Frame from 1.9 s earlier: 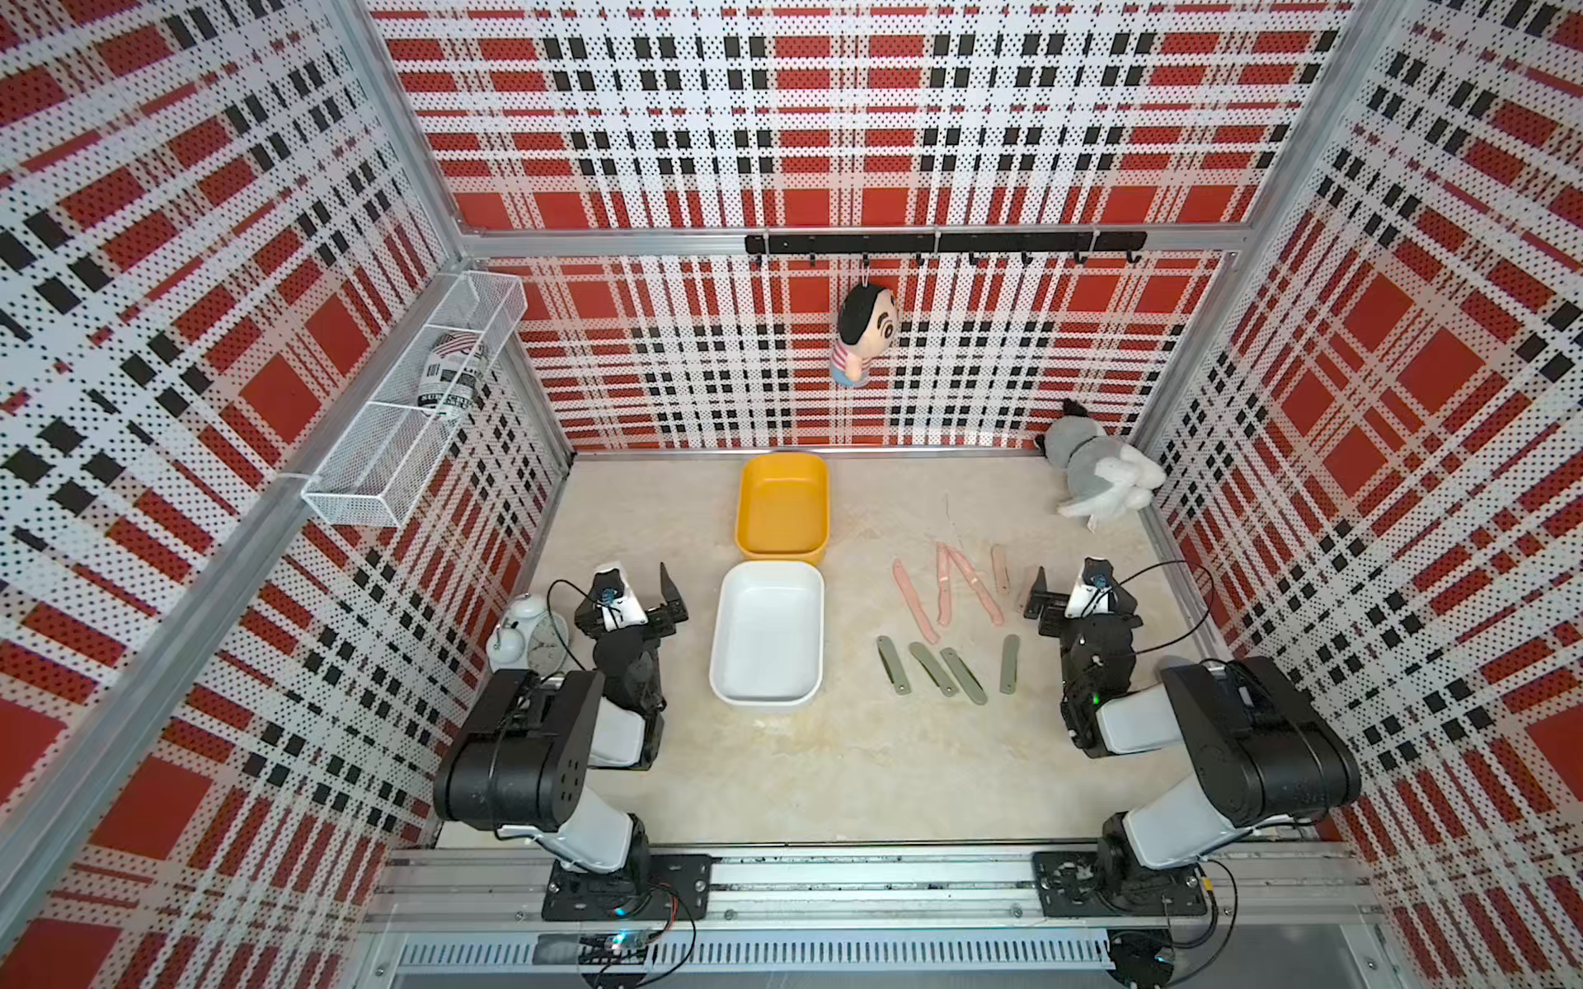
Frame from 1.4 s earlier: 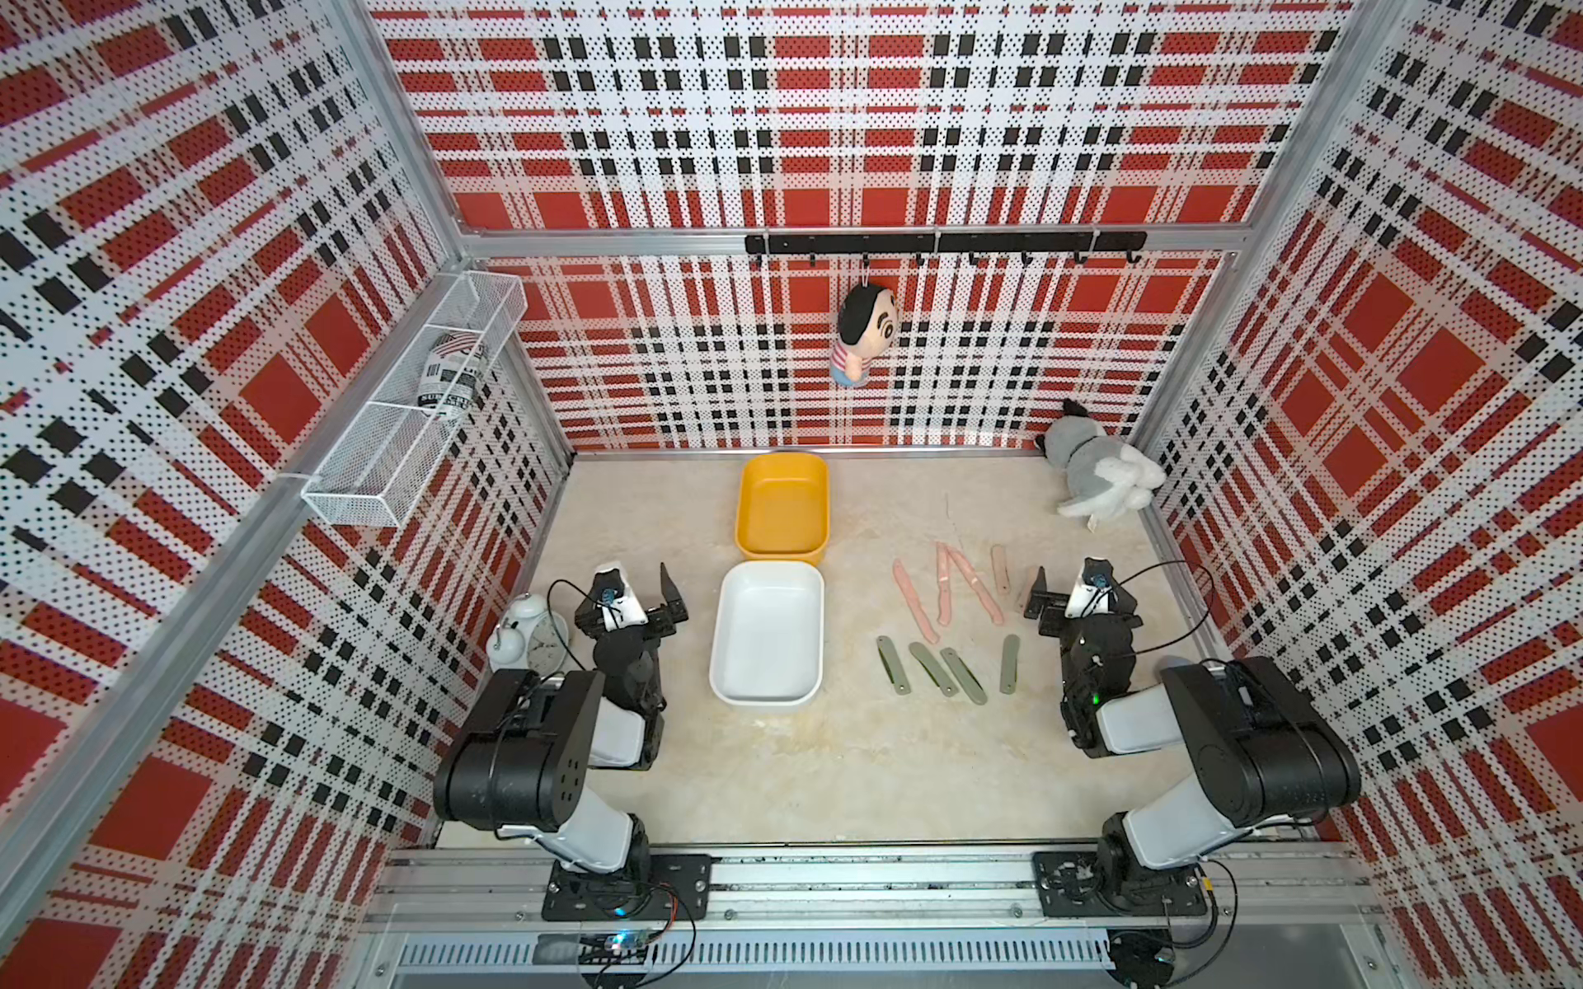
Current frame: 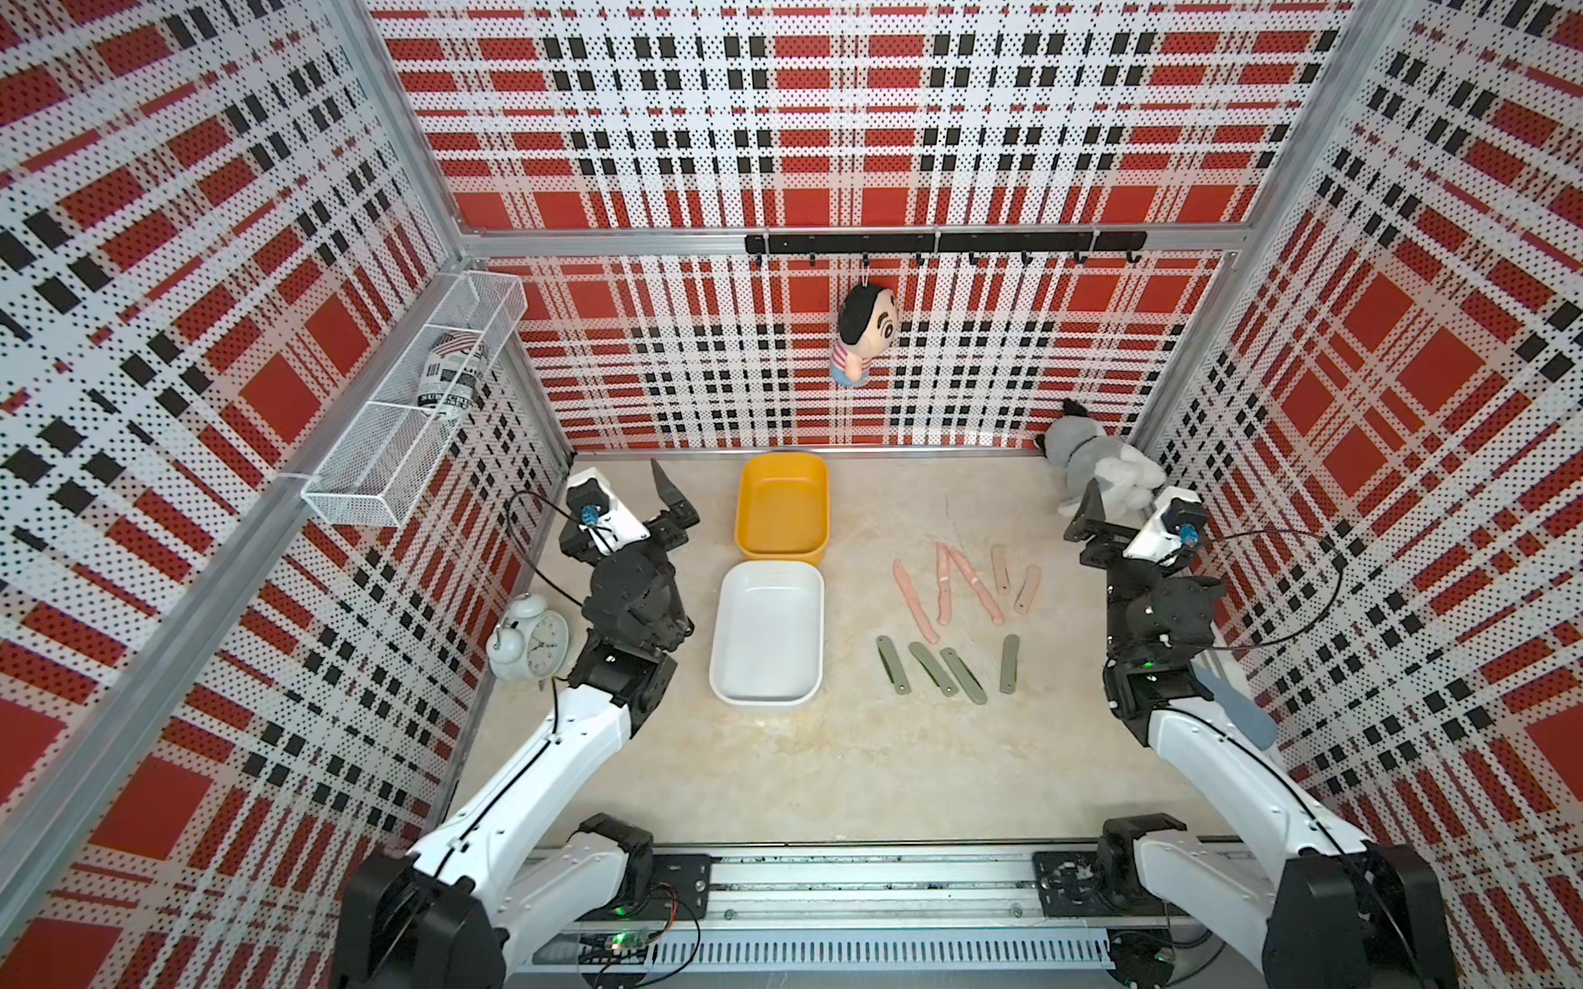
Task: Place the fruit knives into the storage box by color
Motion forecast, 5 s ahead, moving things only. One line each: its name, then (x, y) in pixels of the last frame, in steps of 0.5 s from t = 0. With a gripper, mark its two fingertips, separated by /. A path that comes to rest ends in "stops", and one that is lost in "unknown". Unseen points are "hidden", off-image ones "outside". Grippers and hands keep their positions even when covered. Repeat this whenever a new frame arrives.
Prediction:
white storage box: (767, 633) (767, 633) (767, 633) (767, 633) (767, 633) (769, 633) (771, 633) (799, 635) (796, 640) stops
robot's left gripper: (584, 498)/(656, 465) (497, 500)/(551, 452) (534, 509)/(583, 467) (684, 533)/(740, 512) (676, 589)/(733, 565) (708, 626)/(759, 605) (719, 656)/(771, 636) (755, 673)/(808, 657) (770, 693)/(824, 678) (755, 716)/(810, 698) (737, 715)/(794, 695)
robot's right gripper: (1092, 483)/(1166, 498) (1045, 505)/(1103, 520) (989, 532)/(1047, 540) (951, 537)/(1010, 538) (857, 584)/(910, 572) (801, 615)/(849, 606) (793, 590)/(840, 589) (796, 592)/(842, 593) (800, 619)/(845, 619) (801, 638)/(846, 636) (809, 639)/(860, 635)

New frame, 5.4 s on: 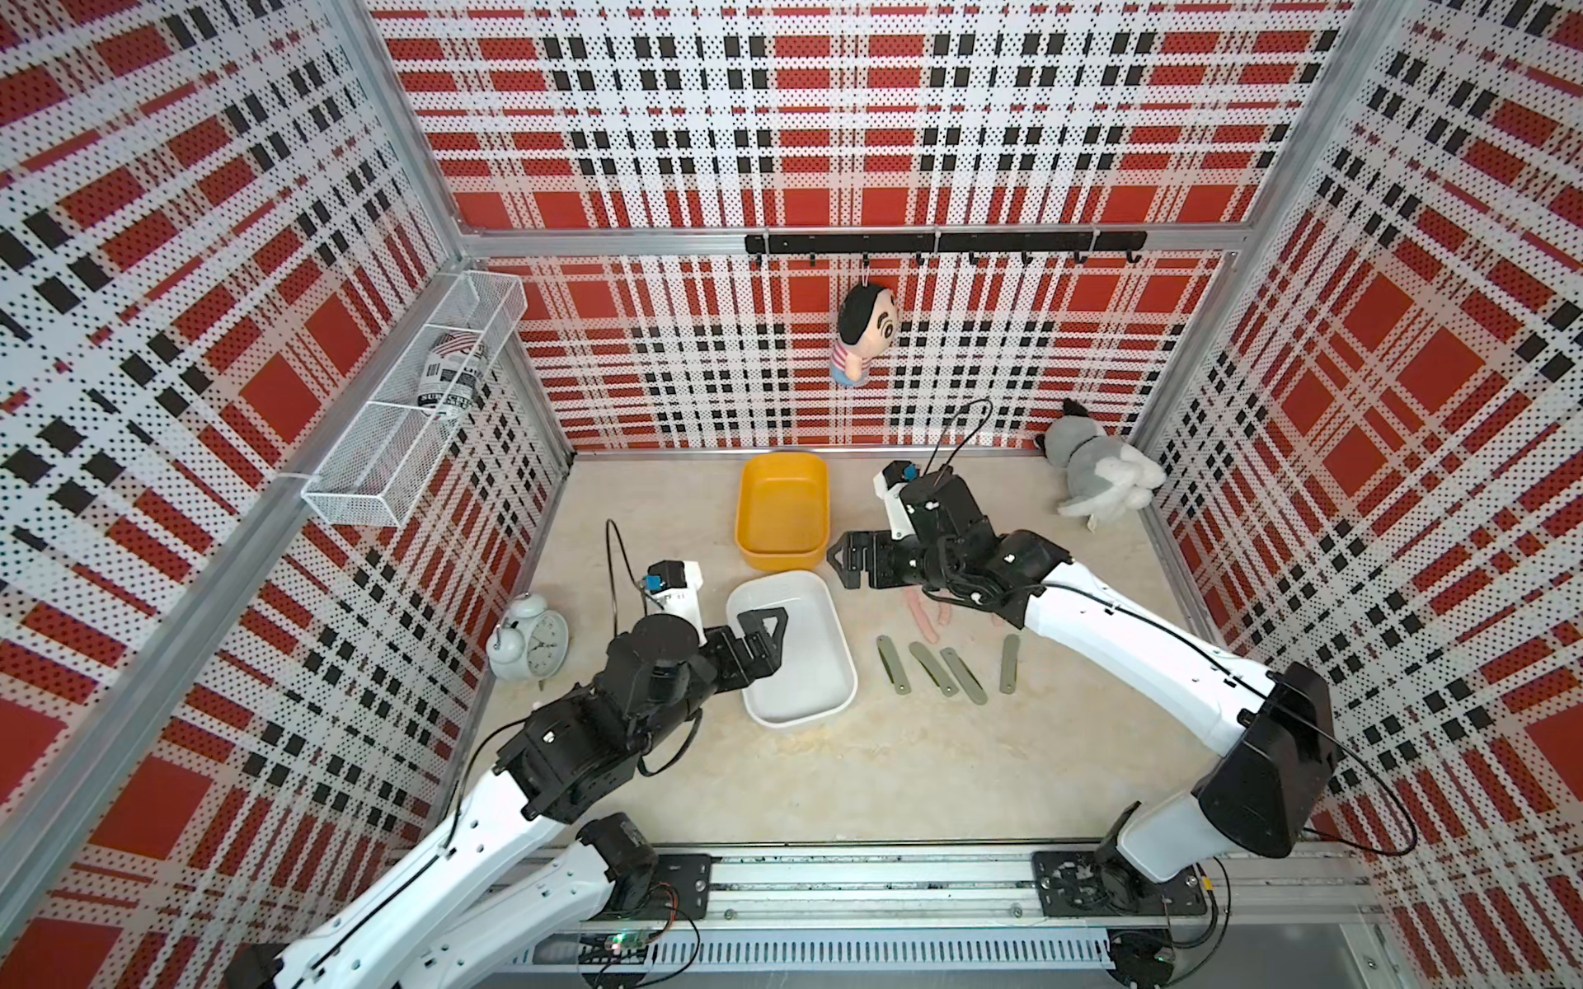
robot's left gripper: (727, 632)/(785, 615) (772, 649)/(818, 647) (728, 613)/(772, 606) stops
robot's right gripper: (828, 559)/(884, 554) (859, 592)/(912, 584) (875, 664)/(921, 652) (882, 667)/(917, 658) (872, 651)/(906, 641) (876, 661)/(908, 652) (875, 672)/(905, 662) stops

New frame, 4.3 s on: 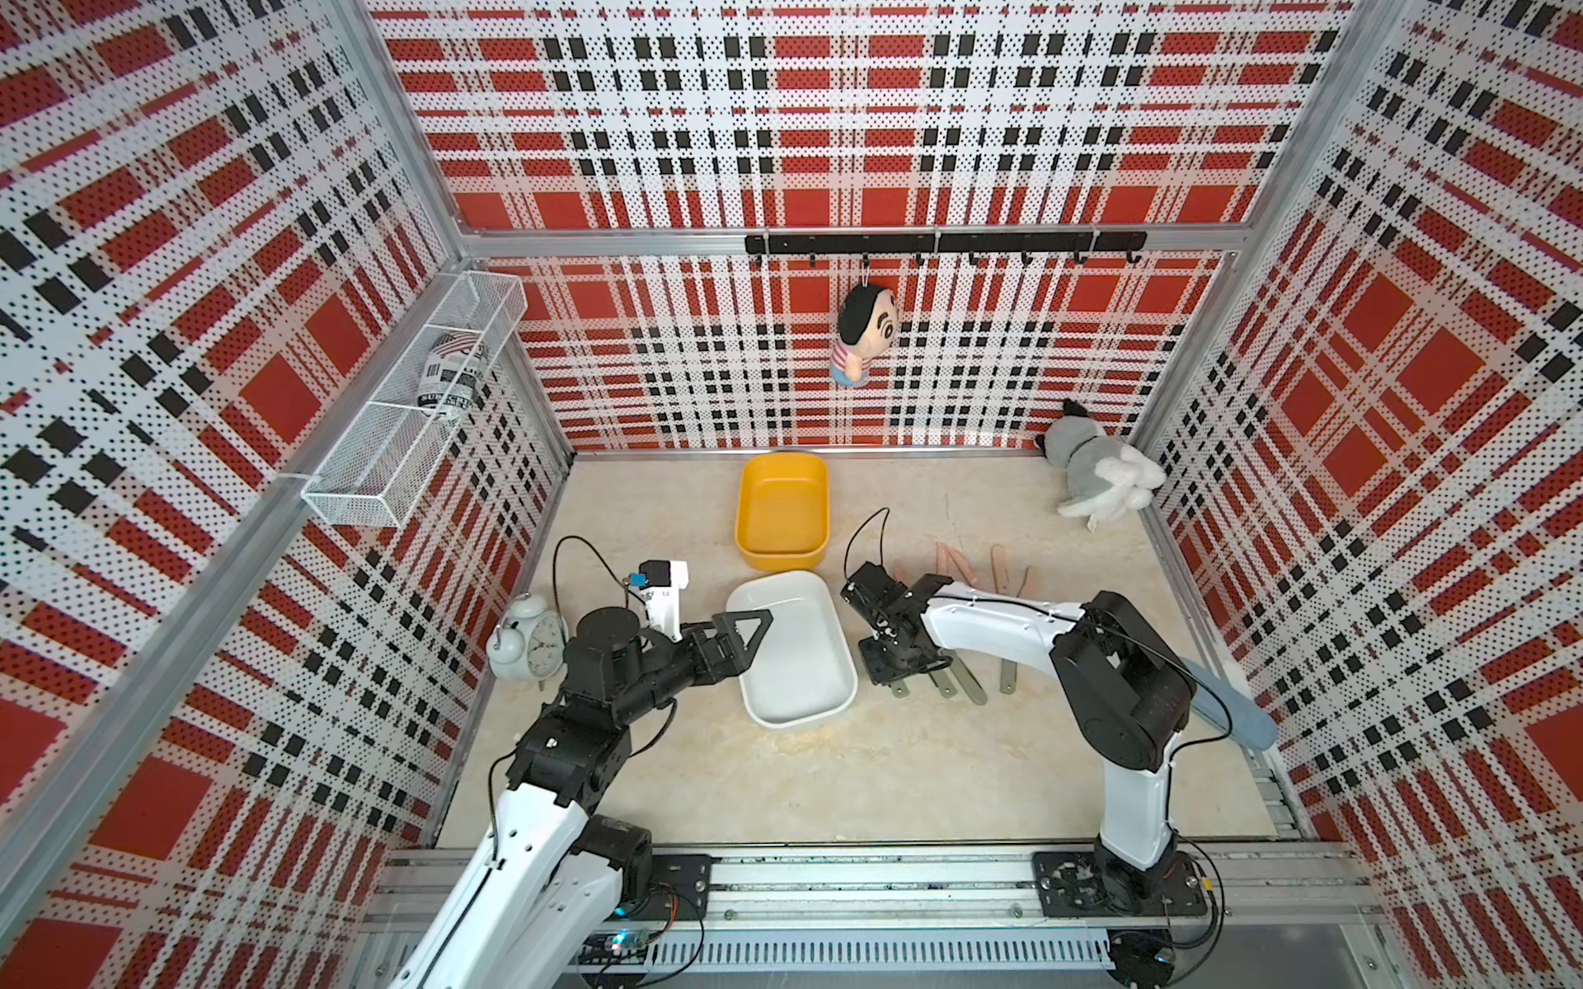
robot's right gripper: (882, 672)/(897, 667) (885, 673)/(899, 668) (883, 660)/(895, 655) (881, 679)/(910, 668) (879, 684)/(905, 673) (885, 696)/(909, 684) (886, 695)/(902, 687) (888, 693)/(901, 687) (889, 664)/(902, 658) (866, 610)/(880, 604) (800, 605)/(813, 598)

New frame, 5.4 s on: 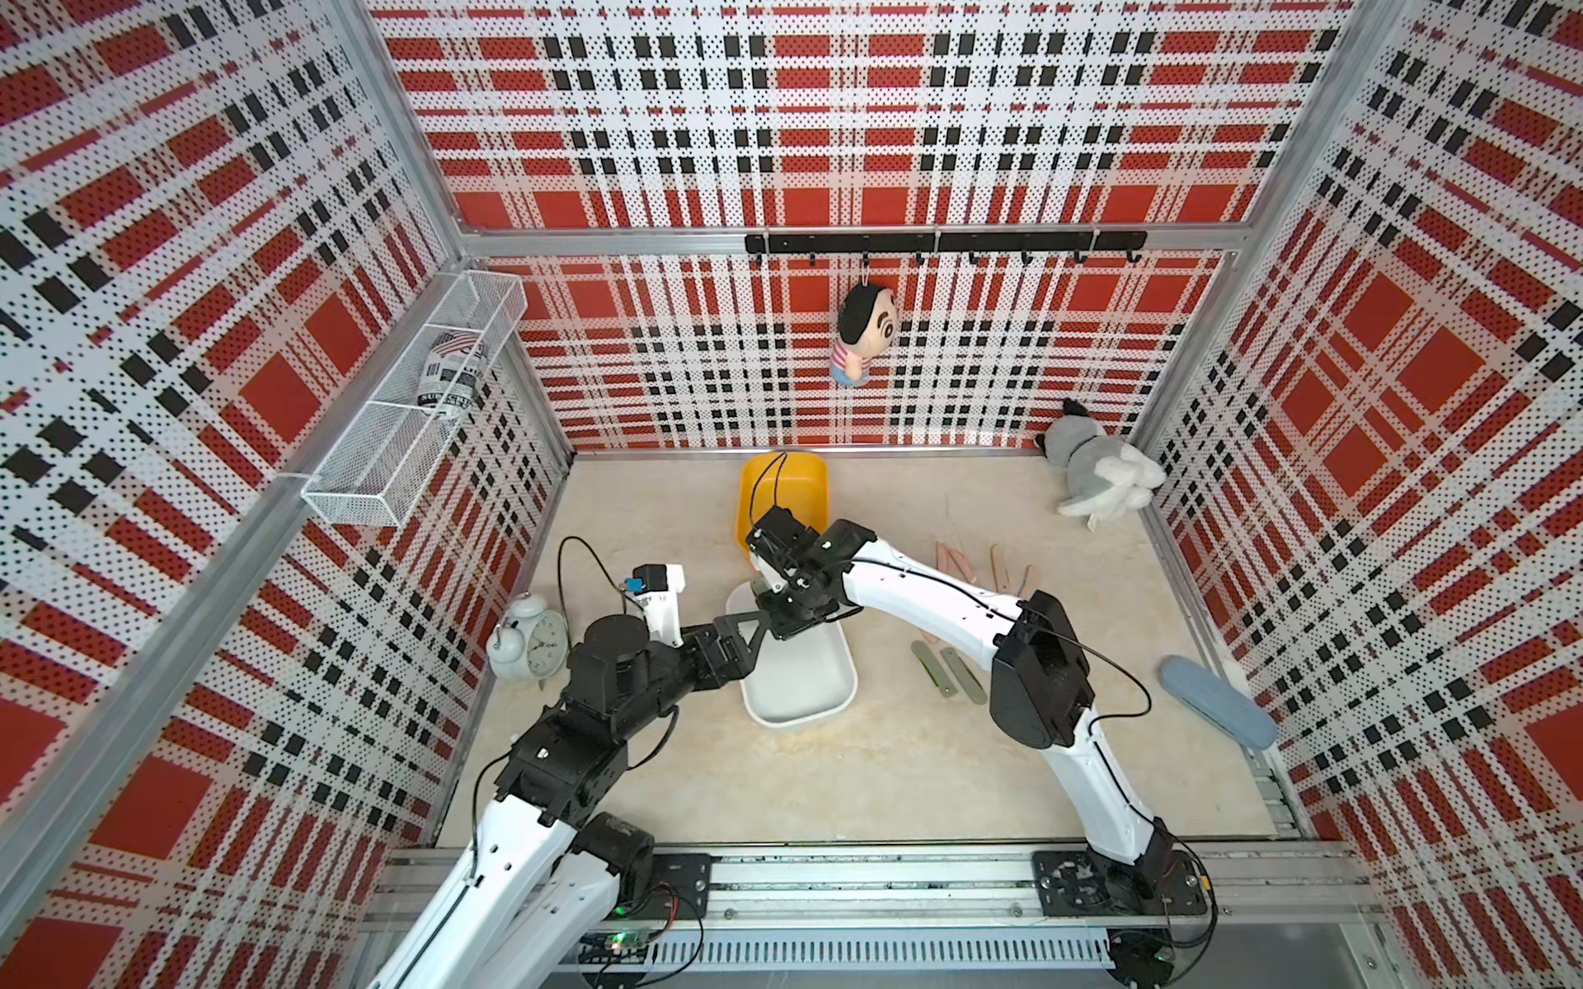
robot's left gripper: (720, 628)/(768, 618) (719, 632)/(767, 620) (718, 631)/(767, 620) (713, 606)/(762, 593) (771, 584)/(822, 577) (833, 603)/(883, 601) (827, 607)/(877, 604) (815, 605)/(864, 600) (811, 605)/(859, 599) stops
robot's right gripper: (773, 630)/(786, 624) (769, 647)/(782, 641) (766, 653)/(783, 645) (767, 622)/(803, 609) (866, 614)/(905, 603) (919, 677)/(957, 670) (909, 656)/(942, 650) stops

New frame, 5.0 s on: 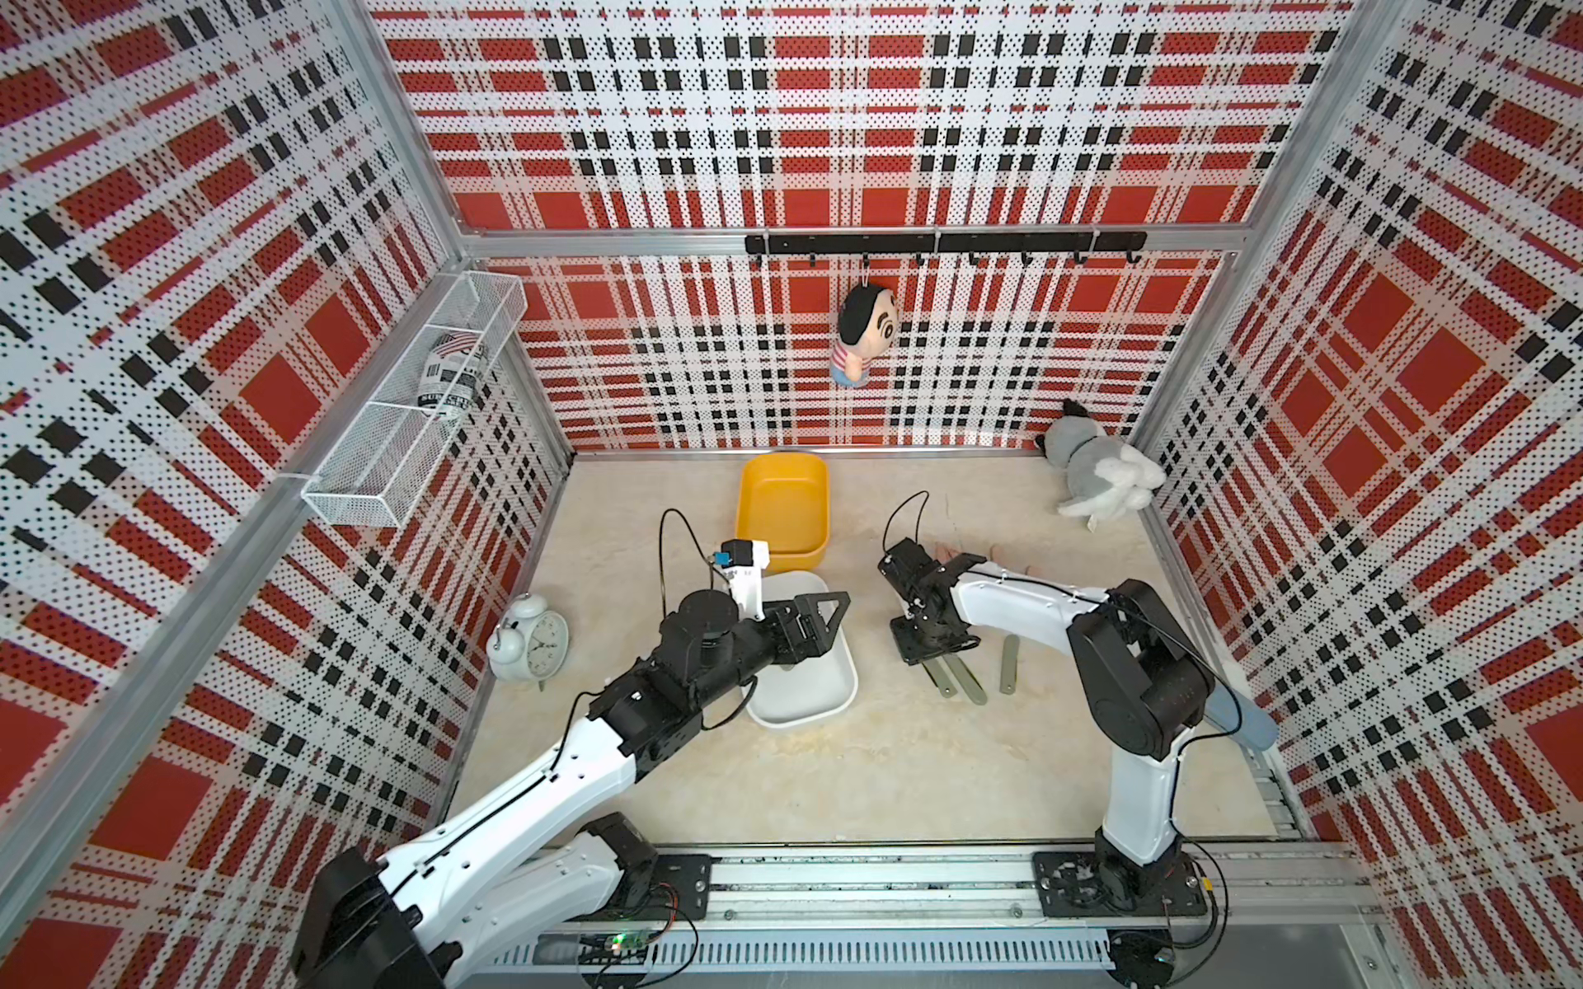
green fruit knife: (933, 668) (927, 673) (929, 670) (901, 633) (836, 609) (799, 637) (800, 642) (812, 641) stops
robot's left gripper: (800, 604)/(847, 597) (798, 604)/(845, 598) (784, 598)/(830, 589) (757, 606)/(807, 595) (742, 633)/(791, 621) (740, 663)/(784, 647) (738, 664)/(780, 648) (739, 667)/(781, 650) (740, 649)/(785, 632) (760, 596)/(809, 582) (842, 582)/(892, 578)
robot's right gripper: (911, 654)/(933, 647) (913, 655)/(927, 650) (917, 653)/(930, 649) (892, 607)/(904, 603) (809, 582)/(822, 576) (773, 618)/(785, 612) (780, 616)/(791, 610) (781, 626)/(802, 616) (776, 621)/(807, 607) (839, 587)/(875, 578) (938, 634)/(977, 634)

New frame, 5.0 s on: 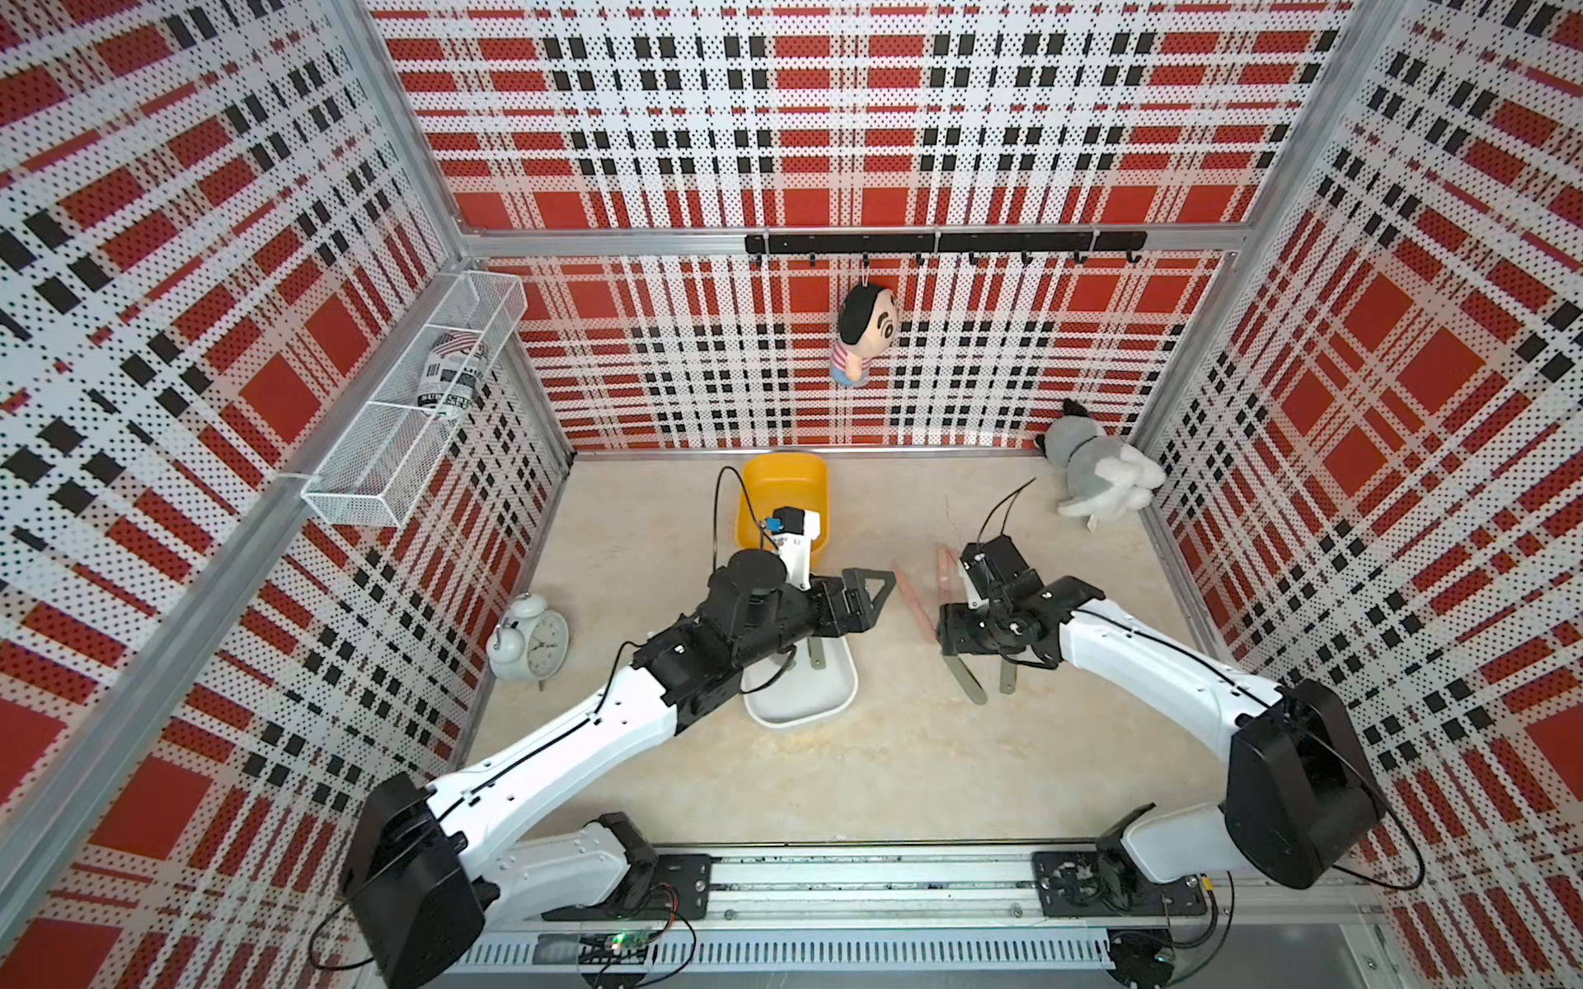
robot's left gripper: (842, 582)/(892, 578) (867, 590)/(916, 589) (858, 601)/(905, 599) (846, 598)/(893, 594) (841, 596)/(887, 592) (840, 594)/(886, 590) (814, 583)/(860, 576) (783, 590)/(830, 580) (754, 622)/(801, 610) (742, 649)/(789, 634) (735, 660)/(782, 643)
robot's right gripper: (938, 634)/(977, 634) (945, 654)/(982, 655) (940, 674)/(978, 671) (951, 692)/(989, 690) (951, 699)/(980, 697) (957, 701)/(976, 699) (960, 693)/(976, 692) (940, 662)/(956, 659) (866, 620)/(881, 616) (797, 628)/(810, 622) (790, 645)/(803, 639)

